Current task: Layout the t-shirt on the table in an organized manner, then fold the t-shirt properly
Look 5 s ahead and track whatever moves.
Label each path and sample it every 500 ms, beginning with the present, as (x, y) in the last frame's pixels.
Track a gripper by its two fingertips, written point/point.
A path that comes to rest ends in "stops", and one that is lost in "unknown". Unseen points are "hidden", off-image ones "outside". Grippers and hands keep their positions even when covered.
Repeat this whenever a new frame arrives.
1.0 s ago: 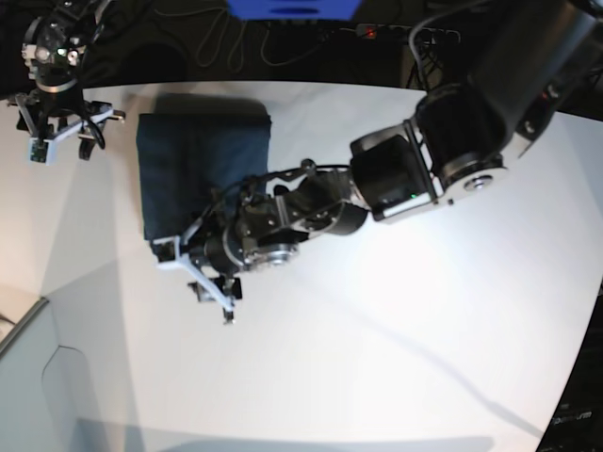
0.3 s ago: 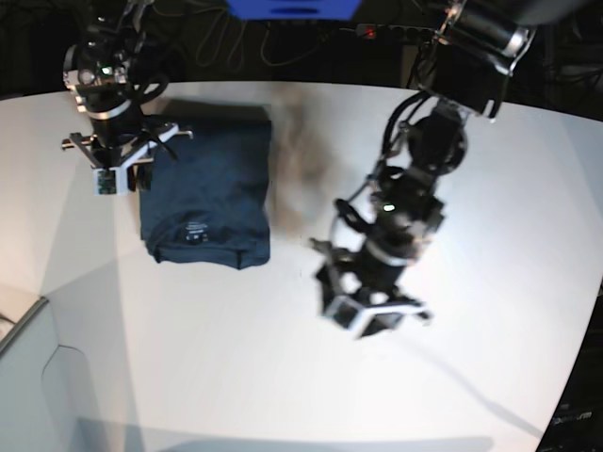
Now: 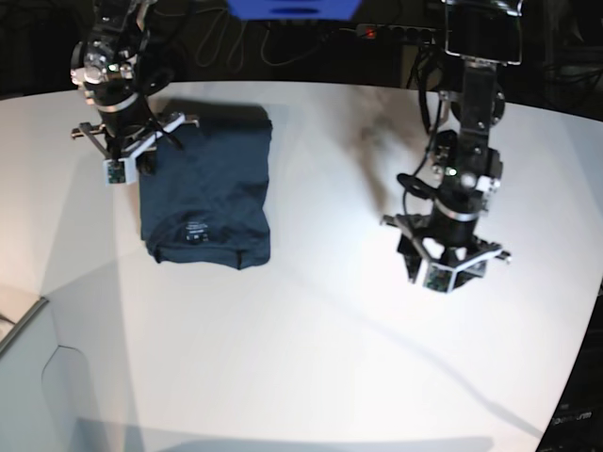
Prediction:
robot's left gripper: (445, 289)/(415, 279) (461, 250)/(431, 242) (469, 197)/(439, 190) (500, 172)/(471, 166) (498, 159)/(469, 153) (443, 90)/(433, 88) (375, 10)/(375, 10) (401, 10)/(401, 10) (445, 29)/(445, 29) (435, 34)/(435, 34) (406, 11)/(406, 11)
robot's right gripper: (151, 172)/(150, 172) (163, 150)/(161, 150) (187, 154)/(186, 155) (199, 132)/(197, 133) (192, 128)/(190, 129) (186, 81)/(184, 81) (217, 5)/(215, 5) (231, 8)/(229, 8) (234, 14)/(232, 15) (222, 22)/(221, 22) (199, 15)/(198, 15)

